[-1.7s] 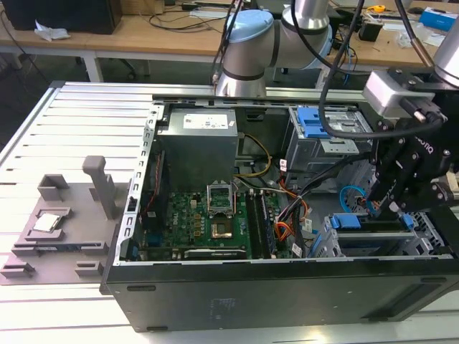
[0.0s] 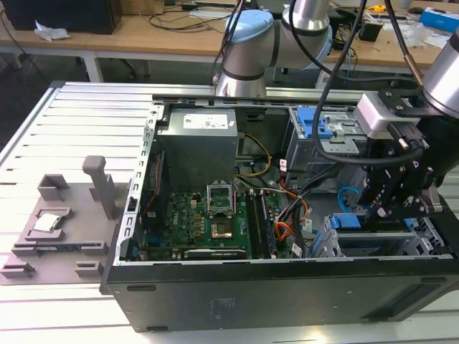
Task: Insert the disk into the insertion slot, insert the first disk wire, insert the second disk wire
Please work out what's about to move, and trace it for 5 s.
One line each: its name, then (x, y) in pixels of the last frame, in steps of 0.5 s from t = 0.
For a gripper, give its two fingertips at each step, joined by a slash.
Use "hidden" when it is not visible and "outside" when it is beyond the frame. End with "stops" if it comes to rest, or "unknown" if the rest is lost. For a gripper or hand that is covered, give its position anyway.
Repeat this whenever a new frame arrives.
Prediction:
gripper: (366, 197)/(374, 212) (362, 188)/(369, 202) (360, 184)/(367, 198) (370, 167)/(378, 181) (371, 168)/(379, 181) (370, 172)/(380, 185) (370, 178)/(380, 191) (369, 180)/(379, 193) (372, 185)/(376, 188) (373, 185)/(375, 188) (376, 195)/(379, 199)

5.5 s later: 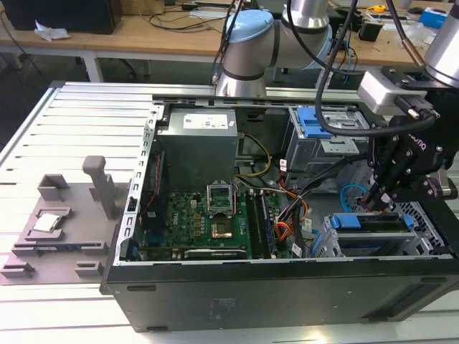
gripper: (375, 198)/(378, 202) (376, 203)/(379, 207) (376, 204)/(379, 208) (375, 204)/(377, 208) (374, 205)/(377, 209) (374, 207)/(377, 210) (374, 208)/(376, 212) (373, 209)/(375, 213) (372, 207)/(377, 215) (378, 197)/(383, 205) (388, 182)/(388, 183)

